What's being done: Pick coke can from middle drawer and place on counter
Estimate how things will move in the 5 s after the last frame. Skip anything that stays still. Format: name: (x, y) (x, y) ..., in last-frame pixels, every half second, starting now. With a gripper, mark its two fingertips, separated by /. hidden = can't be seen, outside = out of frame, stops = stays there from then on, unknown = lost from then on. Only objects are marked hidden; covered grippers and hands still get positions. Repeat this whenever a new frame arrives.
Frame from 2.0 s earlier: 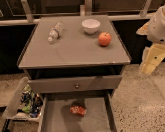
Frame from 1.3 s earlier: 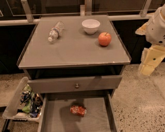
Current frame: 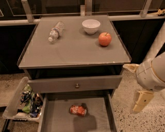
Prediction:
robot gripper with yellow fingers: (123, 66)/(133, 112) (122, 68)/(130, 113) (117, 74)/(122, 115) (112, 77)/(109, 114) (108, 80)/(104, 114) (105, 85)/(100, 118) (101, 91)/(95, 121) (97, 93)/(92, 123) (94, 96)/(88, 124) (88, 98)/(83, 125) (84, 100)/(80, 126)

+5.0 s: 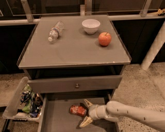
red coke can: (78, 111) (78, 111) (78, 111) (78, 111) (78, 111) (80, 110) (85, 108) (91, 101) (93, 96) (92, 91) (90, 83)
robot gripper with yellow fingers: (84, 100)/(80, 126) (83, 101)/(79, 125) (81, 103)/(77, 124) (81, 104)/(78, 122) (81, 105)/(79, 119) (83, 105)/(81, 117) (88, 103)/(86, 116) (94, 96)/(92, 109) (95, 90)/(94, 105) (94, 84)/(94, 100) (92, 76)/(92, 92)

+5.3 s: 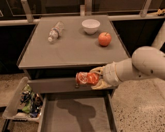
red coke can: (88, 79) (92, 66) (95, 57) (91, 52) (86, 44) (83, 43) (80, 42) (78, 42) stops
robot gripper with yellow fingers: (90, 71)/(91, 88) (94, 58)/(95, 75) (97, 49)/(98, 67) (94, 45)/(95, 61) (88, 38)/(88, 53) (86, 37)/(85, 51) (83, 36)/(82, 50) (81, 36)/(79, 49) (80, 37)/(78, 49) stops

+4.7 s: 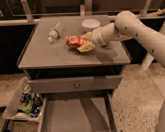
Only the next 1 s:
robot gripper with yellow fingers: (80, 37)/(78, 49) (80, 37)/(78, 50) (80, 38)/(77, 52)

